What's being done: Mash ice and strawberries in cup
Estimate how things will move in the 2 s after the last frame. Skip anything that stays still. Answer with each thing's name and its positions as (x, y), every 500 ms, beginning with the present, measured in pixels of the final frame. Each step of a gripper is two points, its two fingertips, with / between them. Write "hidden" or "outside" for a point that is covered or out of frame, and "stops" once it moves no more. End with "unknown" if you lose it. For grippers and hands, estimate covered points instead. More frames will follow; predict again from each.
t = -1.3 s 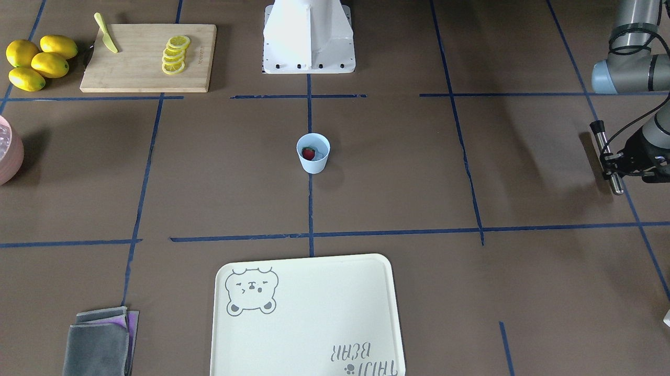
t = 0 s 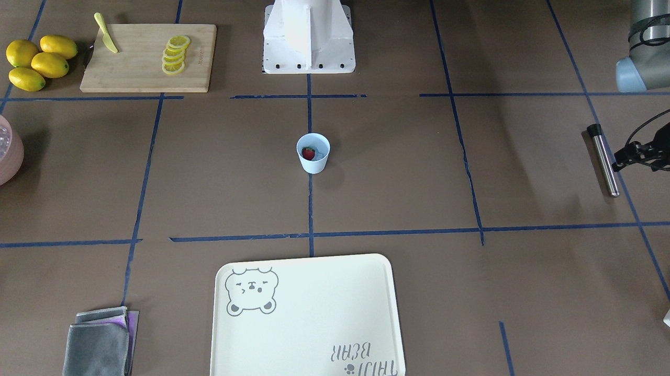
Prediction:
robot's left gripper: (650, 169)/(615, 169) outside/(663, 150) outside outside outside

